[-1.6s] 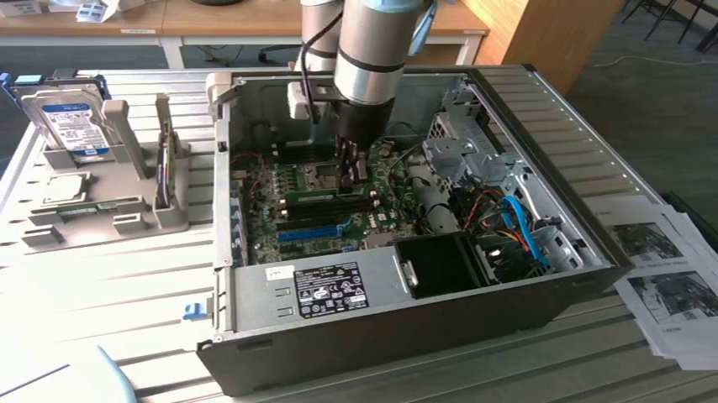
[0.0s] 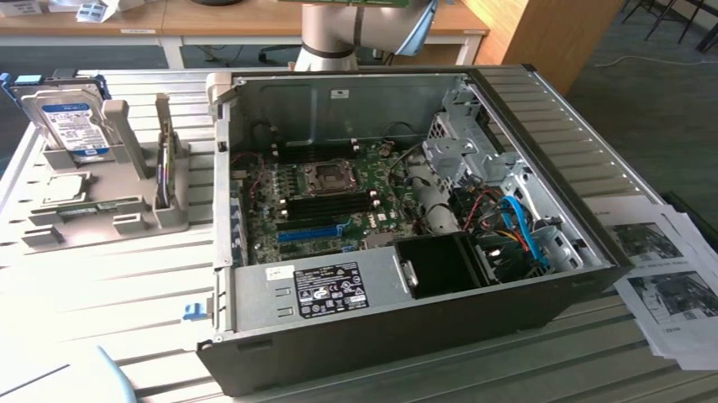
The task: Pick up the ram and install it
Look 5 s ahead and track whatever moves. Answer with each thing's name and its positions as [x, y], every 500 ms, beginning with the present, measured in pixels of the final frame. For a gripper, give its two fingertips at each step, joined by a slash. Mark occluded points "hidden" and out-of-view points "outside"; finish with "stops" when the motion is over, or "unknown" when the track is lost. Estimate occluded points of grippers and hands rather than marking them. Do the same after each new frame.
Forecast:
green RAM stick: [343, 1] [343, 8] [342, 14] [341, 21] [340, 28] [340, 35] [339, 43] [339, 51] [338, 59] [338, 66] [337, 74]
robot gripper: outside outside outside outside [368, 25]/[367, 20] [367, 30]/[366, 25] [366, 38]/[365, 33] [365, 46]/[364, 41] [364, 54]/[363, 49] [363, 62]/[362, 58] [362, 70]/[362, 65]

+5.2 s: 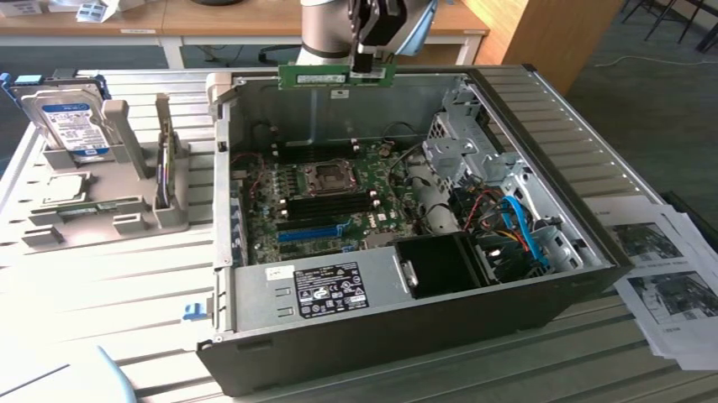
green RAM stick: [337, 77] [336, 84] [335, 91] [334, 98] [333, 104] [332, 110] [331, 116] [331, 122] [330, 128] [330, 133] [329, 139]
robot gripper: [361, 73]/[361, 68] [360, 80]/[360, 76] [359, 87]/[359, 82] [359, 93]/[359, 89] [358, 99]/[358, 95] [357, 106]/[357, 101] [356, 112]/[356, 107] [355, 118]/[355, 113] [354, 124]/[354, 119] [354, 130]/[354, 125] [353, 135]/[353, 131]

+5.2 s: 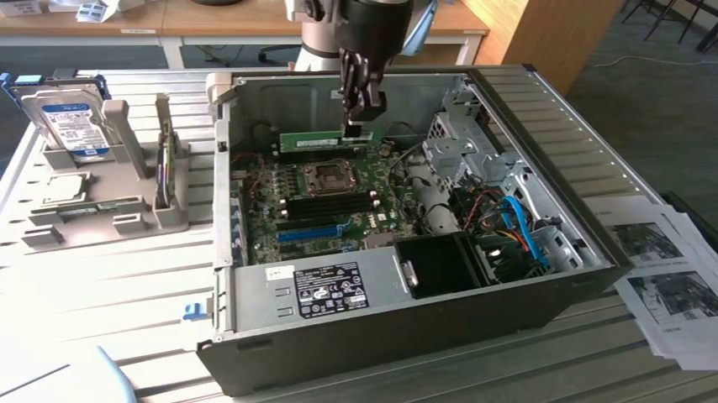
green RAM stick: [329, 141] [328, 146] [327, 151] [327, 155] [326, 160] [326, 164] [325, 169] [324, 173] stops
robot gripper: [352, 138]/[352, 133] [351, 143]/[351, 138] [350, 148]/[350, 143] [349, 152]/[349, 148] [349, 157]/[349, 153] [348, 162]/[348, 158] [347, 167]/[347, 163] [347, 171]/[347, 167] stops

